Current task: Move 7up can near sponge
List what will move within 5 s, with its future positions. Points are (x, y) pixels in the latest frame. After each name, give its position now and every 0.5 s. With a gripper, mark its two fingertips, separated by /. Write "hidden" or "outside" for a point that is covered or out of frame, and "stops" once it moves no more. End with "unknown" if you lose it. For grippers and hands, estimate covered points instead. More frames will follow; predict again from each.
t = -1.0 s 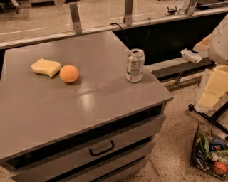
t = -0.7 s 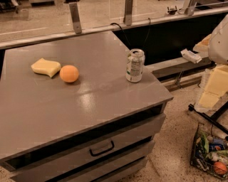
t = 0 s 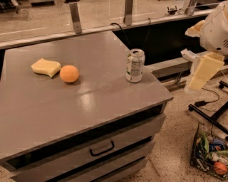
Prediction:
7up can: (135, 66) (135, 66) (135, 66) (135, 66) (135, 66) (136, 65) (136, 64) (136, 64) (135, 64) (128, 57) (117, 47)
robot gripper: (188, 91)/(186, 33) (176, 75)/(177, 23) (162, 64)/(166, 20) (149, 64)/(155, 26) (139, 68)/(144, 35) (137, 68)/(140, 43) (134, 68)/(137, 50) (132, 68)/(135, 55) (130, 68)/(133, 55) (124, 61)/(127, 49) (113, 51)/(116, 39)

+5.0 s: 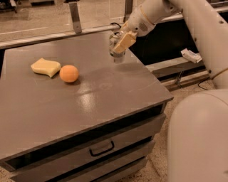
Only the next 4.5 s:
7up can: (117, 47) (107, 46) (97, 44) (88, 48) (80, 51) (76, 51) (73, 52) stops
robot gripper: (113, 51)/(116, 39) (103, 50)/(105, 38) (92, 49)/(95, 38) (83, 52)/(86, 41) (75, 54)/(78, 44) (71, 55)/(74, 44) (69, 55)/(72, 44) (68, 57)/(71, 43) (70, 59)/(71, 38) (75, 59)/(78, 33)

